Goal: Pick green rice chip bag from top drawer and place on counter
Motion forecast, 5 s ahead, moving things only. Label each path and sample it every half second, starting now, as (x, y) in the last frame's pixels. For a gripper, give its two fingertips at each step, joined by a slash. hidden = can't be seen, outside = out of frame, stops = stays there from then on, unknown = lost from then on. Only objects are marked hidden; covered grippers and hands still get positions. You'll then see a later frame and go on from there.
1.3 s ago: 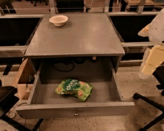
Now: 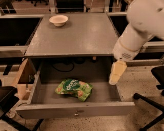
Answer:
green rice chip bag: (74, 89) (74, 89) (74, 89) (75, 89) (75, 89) (75, 89) (74, 90) (74, 89) (76, 84) (78, 72) (77, 54)
robot gripper: (112, 84)/(117, 68) (104, 86)/(107, 70) (103, 87)/(105, 71) (90, 89)/(93, 76) (78, 92)/(81, 81) (73, 96)/(77, 84) (72, 95)/(75, 88) (73, 93)/(74, 89) (77, 87)/(78, 85) (79, 76)/(80, 73) (78, 58)/(80, 56)

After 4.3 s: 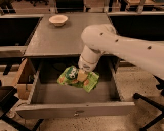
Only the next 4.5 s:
green rice chip bag: (78, 78) (77, 60) (77, 42) (75, 30) (69, 30) (64, 30) (62, 31) (61, 33) (62, 37) (63, 39)
robot gripper: (80, 82)/(81, 79) (79, 64)/(80, 62) (78, 46)/(79, 44) (75, 35)/(77, 32) (70, 35)/(71, 32) (65, 35)/(66, 32) (63, 35)/(64, 33) (62, 36)/(64, 33) (60, 39)/(65, 32) (60, 39)/(67, 29)

